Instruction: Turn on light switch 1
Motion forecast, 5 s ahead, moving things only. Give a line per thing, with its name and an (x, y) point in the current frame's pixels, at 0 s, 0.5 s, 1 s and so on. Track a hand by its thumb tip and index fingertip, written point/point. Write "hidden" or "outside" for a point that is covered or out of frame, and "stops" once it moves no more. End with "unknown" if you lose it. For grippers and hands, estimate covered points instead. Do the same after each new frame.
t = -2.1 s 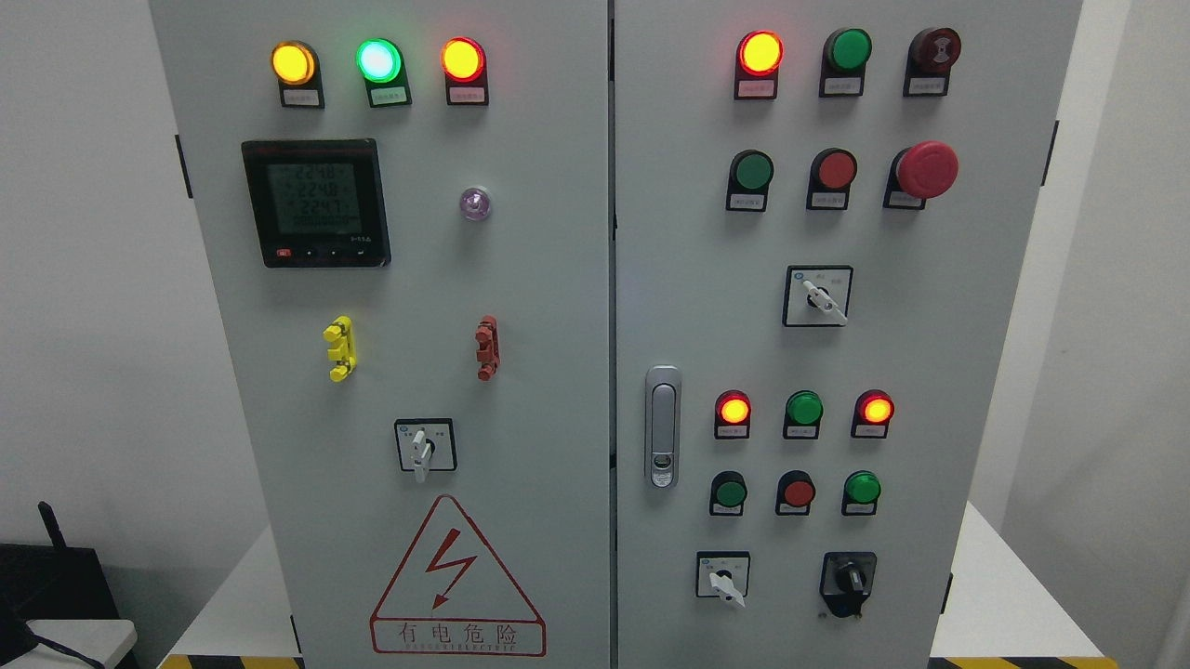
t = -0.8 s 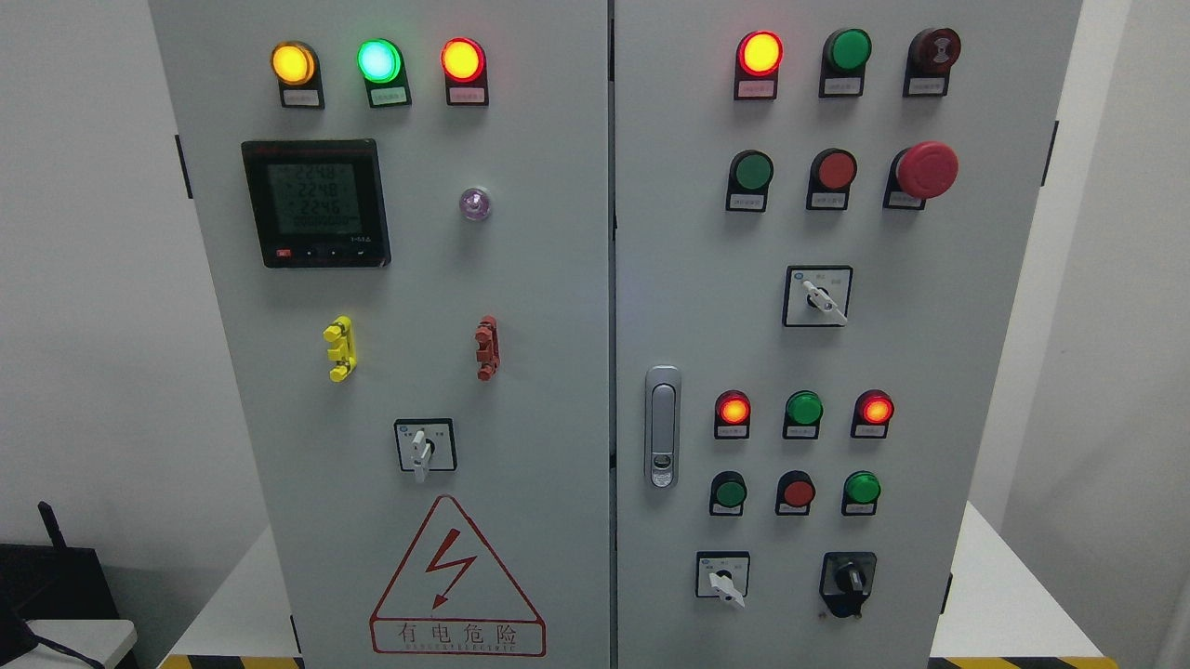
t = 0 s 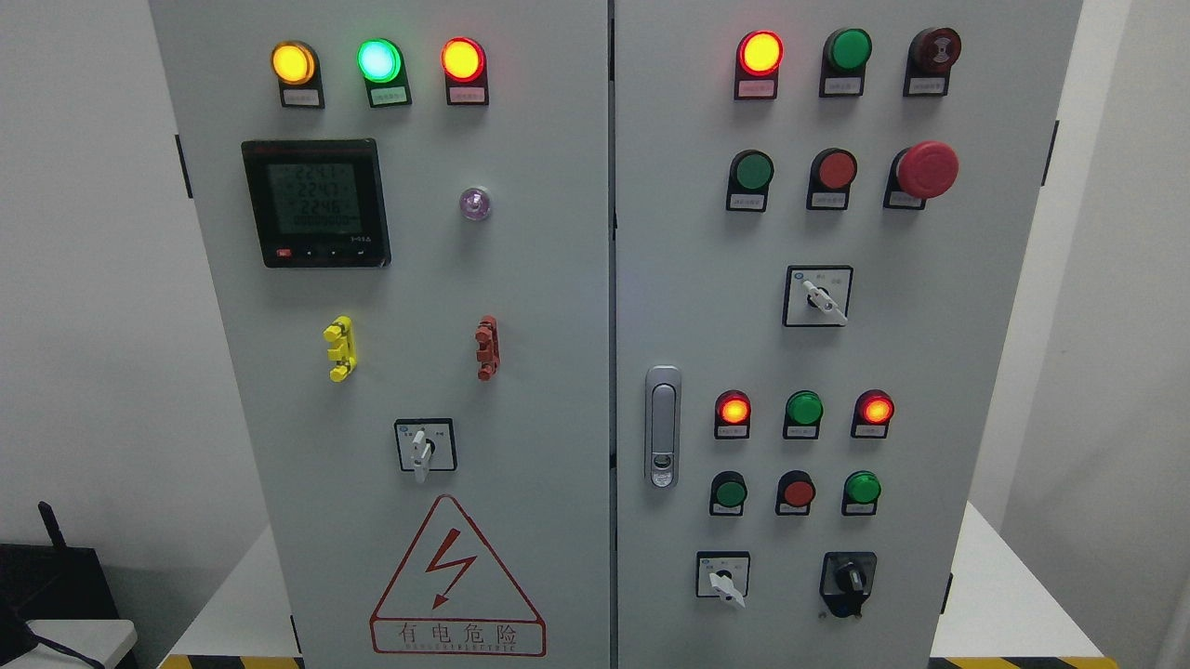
left robot hand: outside outside outside outside (238, 667)/(258, 662) (304, 629)/(334, 613) (352, 588)/(371, 576) (390, 548)/(389, 546) (411, 526)/(394, 528) (413, 502)/(391, 506) (414, 475)/(394, 484)

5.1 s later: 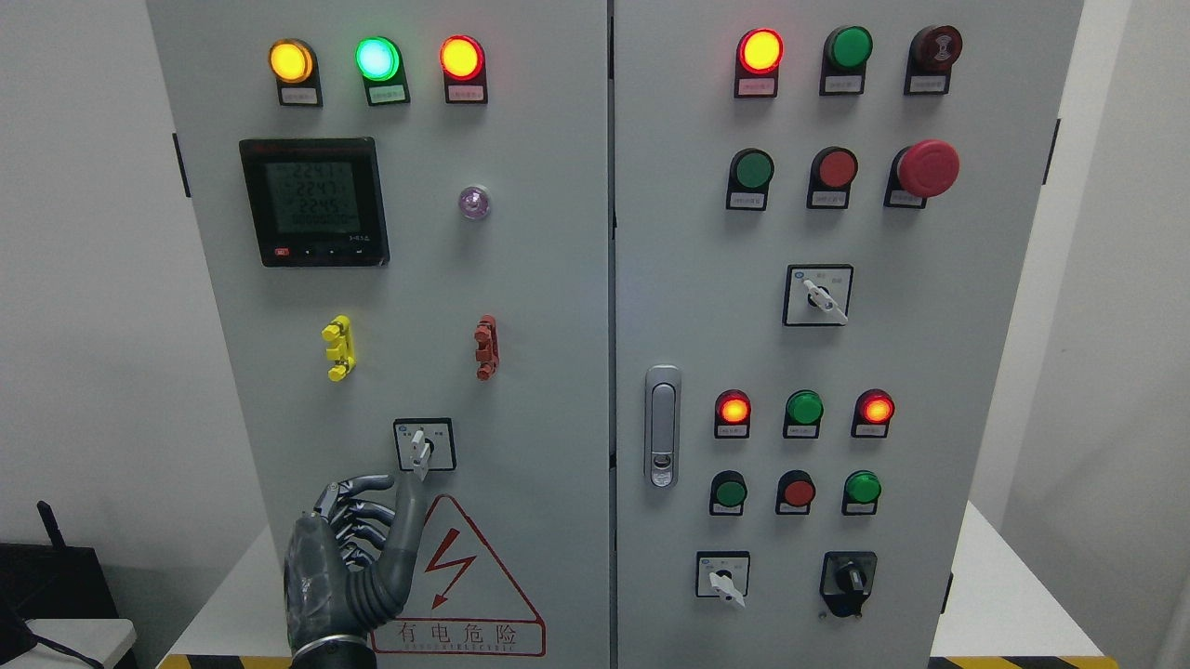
left robot hand: (415, 472)/(394, 481) (417, 463)/(398, 472) (422, 457)/(404, 467) (432, 455)/(413, 468) (433, 452)/(414, 468) (430, 450)/(413, 468) (428, 447)/(413, 467) stops

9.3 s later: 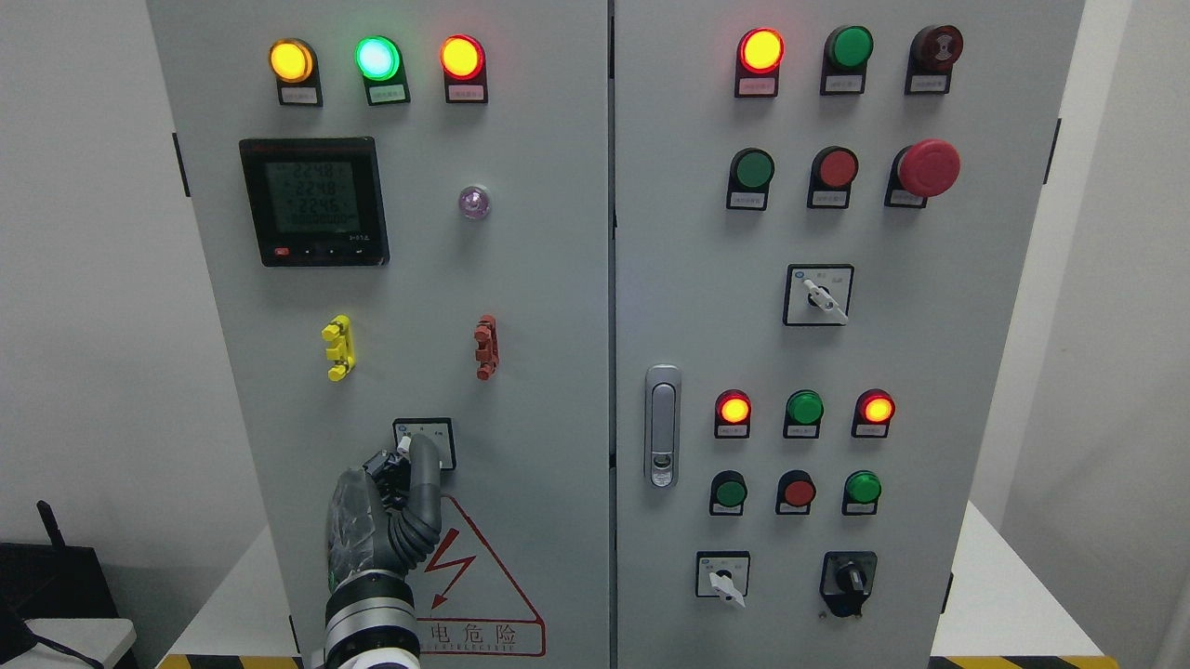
left robot hand: (420, 437)/(407, 455) (415, 433)/(404, 456) (409, 429)/(402, 457) (420, 429)/(404, 455) (422, 430)/(405, 458) (418, 436)/(403, 463) (415, 464)/(400, 488) (412, 519)/(397, 531) outside outside outside

